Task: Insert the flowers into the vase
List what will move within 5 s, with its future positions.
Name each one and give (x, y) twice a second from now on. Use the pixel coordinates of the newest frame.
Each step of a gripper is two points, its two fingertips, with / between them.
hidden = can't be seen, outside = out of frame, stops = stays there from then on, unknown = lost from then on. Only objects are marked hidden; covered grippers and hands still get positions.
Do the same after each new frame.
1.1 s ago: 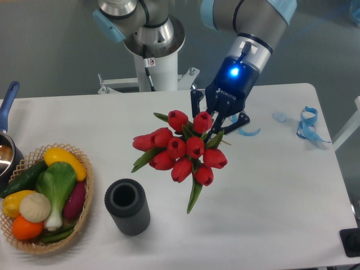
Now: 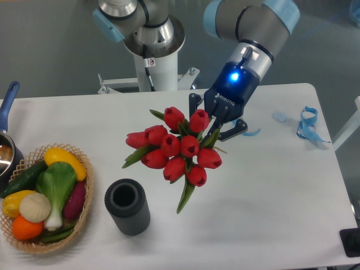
red tulip bouquet: (177, 150) (140, 142) (104, 133) (96, 137) (95, 143) (97, 154) (102, 170) (106, 181) (109, 191) (112, 201) (115, 202)
gripper: (197, 151)/(193, 149) (168, 140)/(164, 137) (121, 156)/(118, 153) (112, 160)/(110, 156) (112, 166)/(110, 162) (108, 176)/(106, 171) (113, 186)/(111, 181) (116, 192)/(113, 187) (120, 199)/(115, 190) (127, 205)/(116, 185) (138, 202)/(119, 170)

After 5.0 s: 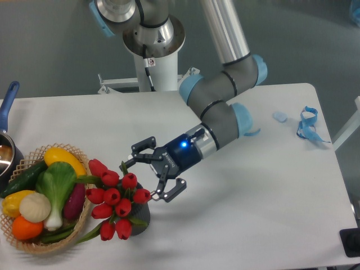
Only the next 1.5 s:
gripper: (138, 202)/(119, 170) (189, 180)/(163, 156) (267, 127)/(232, 117) (304, 91)/(266, 85)

